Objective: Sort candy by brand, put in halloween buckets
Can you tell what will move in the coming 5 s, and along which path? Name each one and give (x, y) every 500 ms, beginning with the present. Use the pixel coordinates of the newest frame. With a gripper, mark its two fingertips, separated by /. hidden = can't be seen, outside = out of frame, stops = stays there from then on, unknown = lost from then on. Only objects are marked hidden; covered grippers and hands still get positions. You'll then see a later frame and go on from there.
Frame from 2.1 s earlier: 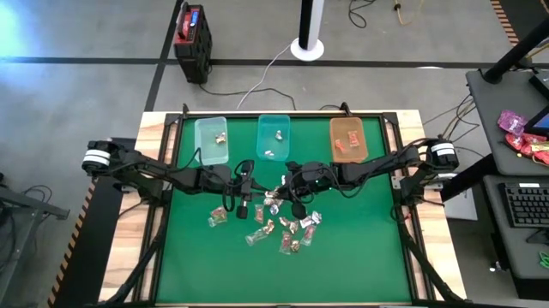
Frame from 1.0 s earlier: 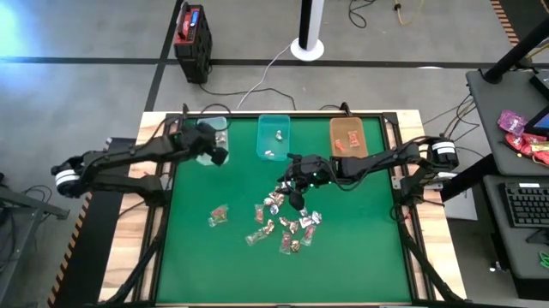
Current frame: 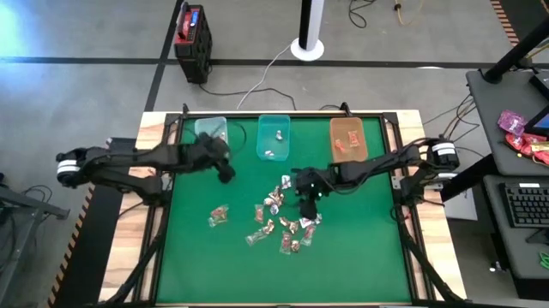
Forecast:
gold-wrapped candy: (277, 201) (277, 201) (276, 201) (274, 200) (271, 198) (261, 193) (256, 188) (256, 188) (251, 173) hidden hidden
robot's left gripper: (229, 154)/(232, 158) (242, 176)/(244, 181) (242, 174)/(244, 179) (242, 174)/(244, 180) (244, 177)/(245, 183) (253, 187)/(254, 195) (260, 184)/(261, 193) (260, 185)/(261, 190) (258, 180)/(259, 182) (227, 141)/(228, 143) (211, 137)/(214, 139)
robot's right gripper: (294, 206)/(295, 197) (285, 204)/(284, 194) (279, 206)/(279, 197) (277, 204)/(277, 199) (274, 198)/(274, 197) (263, 193)/(263, 192) (259, 189)/(259, 188) (259, 189)/(259, 188) (258, 184)/(258, 177) (258, 164)/(261, 154) (260, 166)/(264, 156)

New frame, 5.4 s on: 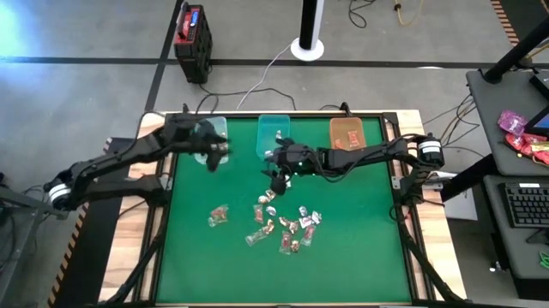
silver-wrapped candy: (303, 211) hidden (303, 211) (303, 211) (303, 211) (303, 211) (303, 211) hidden hidden hidden (274, 139)
robot's left gripper: (231, 143)/(233, 152) (228, 156)/(225, 167) (234, 178)/(228, 191) (237, 182)/(232, 195) (247, 183)/(243, 196) (251, 173)/(251, 185) stops
robot's right gripper: (261, 171)/(264, 161) (278, 192)/(279, 182) (298, 208)/(298, 198) (317, 211)/(320, 202) (318, 213)/(320, 204) (306, 213)/(308, 203) (305, 212)/(309, 203) (302, 213)/(305, 204) (302, 207)/(302, 206) (275, 146)/(275, 146) (273, 140)/(275, 136)

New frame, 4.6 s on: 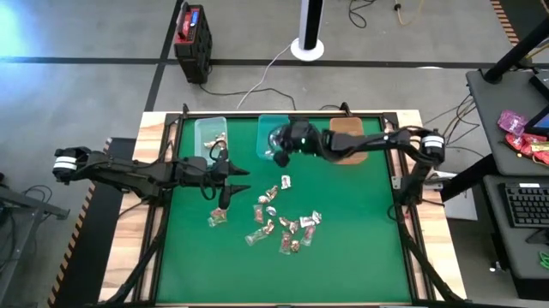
gold-wrapped candy: (271, 192) (271, 192) (271, 192) (270, 192) (269, 191) (267, 190) (260, 192) (255, 192) hidden hidden hidden
robot's left gripper: (250, 174)/(250, 186) (248, 176)/(249, 188) (246, 160)/(247, 172) (247, 157)/(248, 171) (247, 158)/(248, 171) (246, 161)/(247, 174) (248, 187)/(246, 200) (251, 185)/(248, 198) (252, 189)/(251, 195) (252, 188)/(252, 188) (232, 151)/(232, 151)
robot's right gripper: (274, 138)/(274, 137) (272, 143)/(274, 139) (275, 190)/(273, 183) (274, 196)/(272, 187) (273, 195)/(273, 188) (270, 189)/(270, 189) (265, 189)/(265, 189) (258, 191)/(258, 191) (257, 190)/(257, 190) (257, 187)/(257, 183) (271, 166)/(272, 159)

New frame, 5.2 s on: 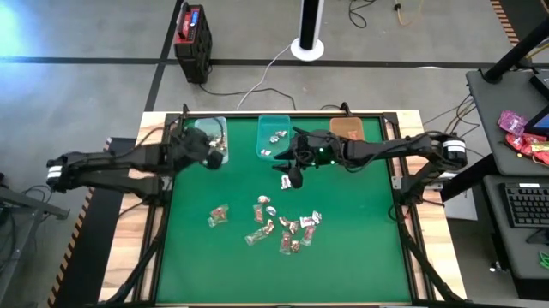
silver-wrapped candy: (317, 217) (317, 217) (317, 217) (317, 217) hidden hidden hidden (281, 145) (275, 145) (268, 145) (267, 145)
robot's left gripper: (210, 138)/(210, 138) (208, 143)/(209, 143) (210, 141)/(215, 145) (233, 147)/(236, 153) (237, 150)/(240, 157) (239, 151)/(242, 158) (243, 152)/(245, 159) (245, 161)/(247, 169) (242, 164)/(244, 172) (226, 189)/(227, 196) (225, 202)/(226, 209)
robot's right gripper: (273, 166)/(274, 158) (274, 170)/(276, 162) (282, 178)/(285, 171) (316, 214)/(320, 207) (317, 213)/(322, 208) (316, 216)/(320, 212) (312, 206)/(312, 206) (280, 145)/(280, 145) (271, 141)/(274, 137) (282, 149)/(286, 143) (286, 165)/(290, 158)

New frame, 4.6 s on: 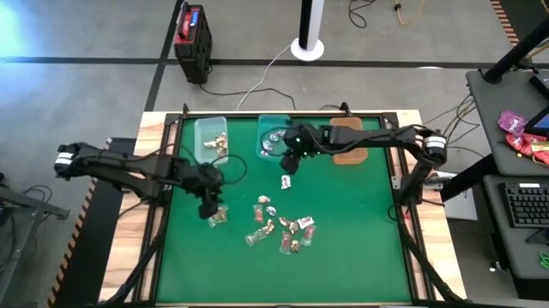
red candy in clear wrapper: (220, 211) hidden hidden hidden hidden (270, 195) (274, 195) (284, 176) hidden hidden hidden
robot's left gripper: (222, 194)/(223, 201) (225, 203)/(226, 210) (225, 206)/(226, 212) (236, 202)/(236, 202) (261, 197)/(261, 197) (272, 196)/(272, 196) (276, 195)/(276, 195) (274, 181)/(275, 191) (255, 195)/(255, 205) (253, 198)/(253, 207) (266, 195)/(266, 204)
robot's right gripper: (283, 153)/(287, 147) (286, 165)/(290, 158) (288, 165)/(292, 159) (287, 169)/(291, 163) (272, 195)/(272, 186) (270, 203)/(268, 190) (269, 198)/(269, 197) (282, 176)/(282, 175) (334, 137)/(334, 136) (342, 136)/(345, 134) (339, 137)/(347, 133)

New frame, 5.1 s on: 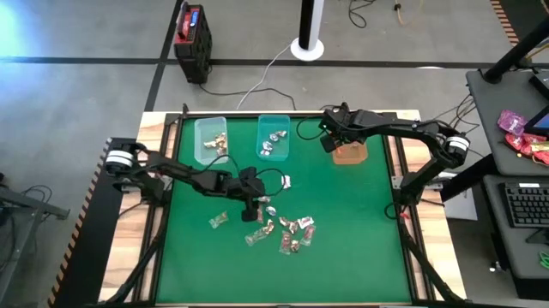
silver-wrapped candy: (263, 199) (263, 199) (269, 181) (272, 140) (278, 150) stops
robot's left gripper: (265, 194)/(266, 203) (266, 196)/(266, 202) (269, 181)/(269, 183) (267, 138)/(268, 141) (270, 138)/(272, 146) (258, 161)/(259, 170) (253, 179)/(253, 187) (257, 178)/(257, 187) (257, 179)/(257, 188) (254, 174)/(255, 182) (254, 173)/(255, 181)
robot's right gripper: (339, 138)/(348, 133) (338, 138)/(347, 134) (338, 140)/(346, 135) (334, 140)/(343, 135) (332, 143)/(340, 138) (318, 158)/(324, 151) (308, 196)/(309, 186) (293, 208)/(293, 199) (275, 212)/(275, 204) (271, 217)/(271, 210) (271, 212)/(271, 212)

